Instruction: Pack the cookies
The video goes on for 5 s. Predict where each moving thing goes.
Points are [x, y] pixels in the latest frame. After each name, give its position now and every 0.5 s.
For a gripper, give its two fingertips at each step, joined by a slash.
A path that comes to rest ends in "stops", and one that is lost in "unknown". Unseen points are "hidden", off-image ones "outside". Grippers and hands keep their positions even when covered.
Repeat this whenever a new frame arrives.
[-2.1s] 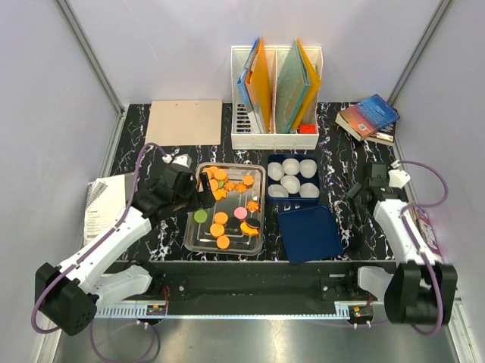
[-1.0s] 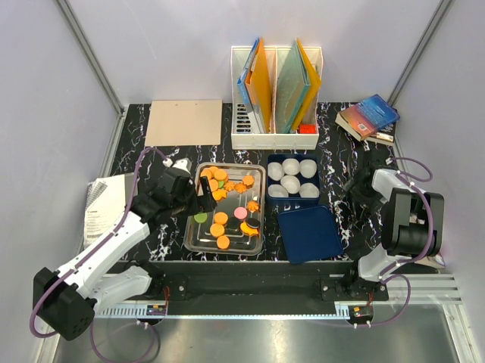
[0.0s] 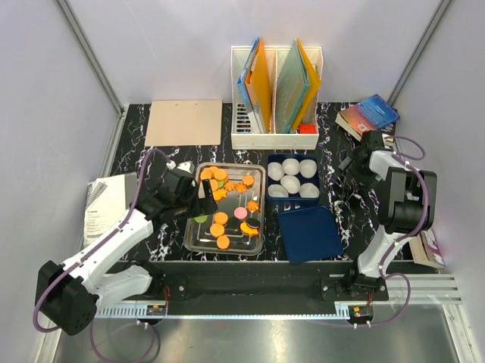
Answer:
metal tongs: [354, 183] [354, 181] [354, 180] [356, 178] [350, 171] [321, 178] [298, 190] [285, 202] [275, 219] [267, 233] [269, 238]
robot's left gripper: [192, 212]/[217, 207] [193, 212]/[217, 207] [193, 212]/[217, 208] [194, 212]/[218, 207] [194, 212]/[218, 208] [193, 210]/[217, 205] [189, 209]/[214, 204] [186, 210]/[211, 204] [175, 210]/[201, 204] [171, 211]/[198, 205] [171, 213]/[198, 207]
robot's right gripper: [343, 174]/[360, 188] [347, 176]/[362, 186] [352, 186]/[361, 193] [358, 184]/[358, 184] [350, 177]/[350, 177] [307, 189]/[308, 190] [298, 194]/[307, 194] [275, 204]/[285, 201] [262, 222]/[273, 215] [272, 241]/[283, 233] [269, 246]/[278, 239]

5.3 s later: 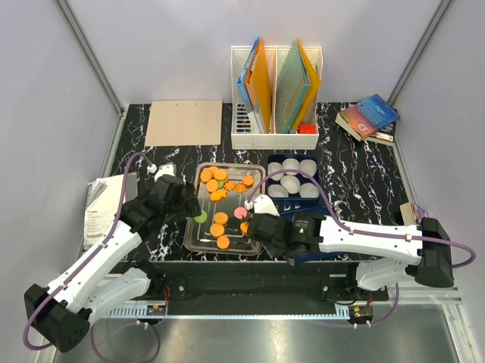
metal tongs: [270, 240] [271, 234] [303, 202] [339, 174] [345, 172] [342, 177] [338, 180] [336, 180] [336, 179] [339, 175] [337, 167]
robot's left gripper: [171, 213]/[198, 207] [172, 213]/[198, 207] [174, 213]/[200, 207] [184, 211]/[209, 205] [182, 213]/[207, 207] [185, 216]/[208, 211] [185, 217]/[209, 211] stops
robot's right gripper: [269, 245]/[277, 239] [273, 237]/[276, 235] [305, 205]/[308, 205] [358, 175]/[361, 176] [349, 173]/[352, 174] [341, 189]/[343, 190] [332, 183]/[343, 189] [331, 179]/[340, 186] [332, 179]/[337, 182] [342, 184]/[344, 185] [342, 172]/[344, 173]

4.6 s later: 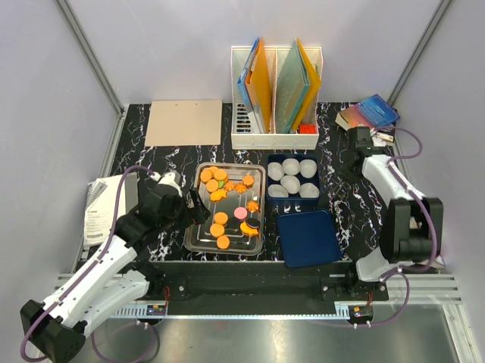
metal tongs: [340, 174] [336, 165] [305, 195] [302, 195] [296, 202] [270, 215] [268, 232] [268, 240] [268, 240] [277, 224] [312, 187]
robot's right gripper: [345, 178]/[347, 179] [332, 175]/[334, 176] [304, 207]/[306, 207] [300, 205]/[305, 204] [299, 204]/[306, 204] [268, 222]/[276, 218] [262, 239]/[271, 233] [269, 245]/[278, 239] [272, 242]/[277, 239] [275, 222]/[280, 219] [314, 186]/[319, 186]

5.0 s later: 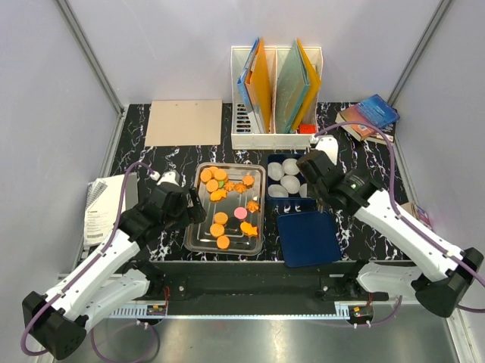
metal tongs: [315, 184] [312, 178] [313, 180] [313, 181] [312, 180] [312, 179] [313, 177] [313, 179] [301, 185] [283, 192] [265, 206]
robot's right gripper: [313, 186]/[318, 186] [309, 180]/[313, 180] [314, 187]/[318, 187] [312, 186]/[316, 186] [311, 184]/[316, 184] [309, 183]/[317, 183] [312, 173]/[317, 174] [309, 186]/[312, 186] [315, 184]/[318, 184] [311, 183]/[314, 183] [266, 208]/[272, 205]

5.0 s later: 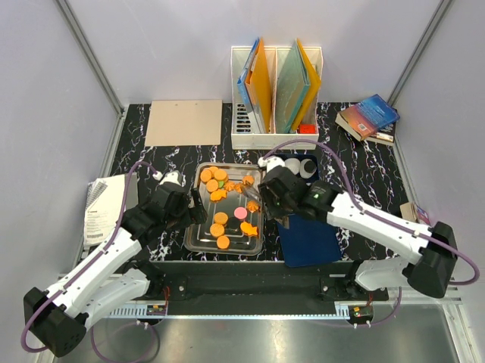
metal tongs: [266, 205] [245, 233] [252, 237] [254, 241] [257, 233] [276, 210] [304, 178] [299, 175] [297, 175] [287, 179] [255, 215]
black sandwich cookie: [234, 223] [234, 223] [234, 223] [233, 222] [238, 215] [245, 202] hidden hidden hidden hidden [291, 166]
robot's right gripper: [265, 210]/[271, 207] [249, 237]/[258, 231] [256, 244]/[266, 236] [254, 247]/[264, 240] [255, 239]/[261, 234] [278, 206]/[286, 203] [303, 183]/[310, 182] [300, 178]/[307, 178] [297, 177]/[306, 176] [291, 177]/[301, 176] [248, 224]/[257, 219]

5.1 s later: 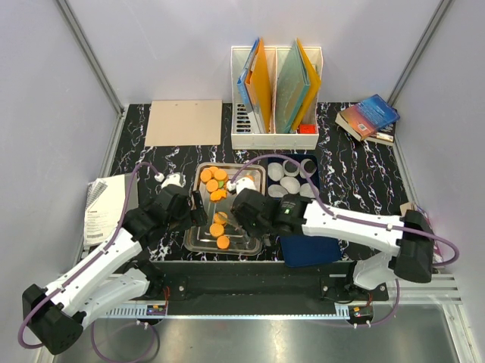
metal tongs: [242, 230] [239, 237] [240, 236] [250, 222] [276, 190] [290, 180] [286, 180] [285, 179] [274, 191] [239, 230] [236, 241]
round orange cookie: [221, 219] [220, 219] [220, 218] [232, 204] [262, 168] [282, 162] [278, 165] [275, 168] stops
robot's right gripper: [244, 232]/[253, 226] [239, 241]/[248, 234] [239, 239]/[247, 233] [247, 226]/[254, 221] [289, 187]/[297, 185] [290, 184]/[298, 182] [286, 184]/[293, 182] [282, 183]/[294, 180] [265, 189]/[276, 185] [237, 234]/[247, 227] [234, 245]/[245, 237]

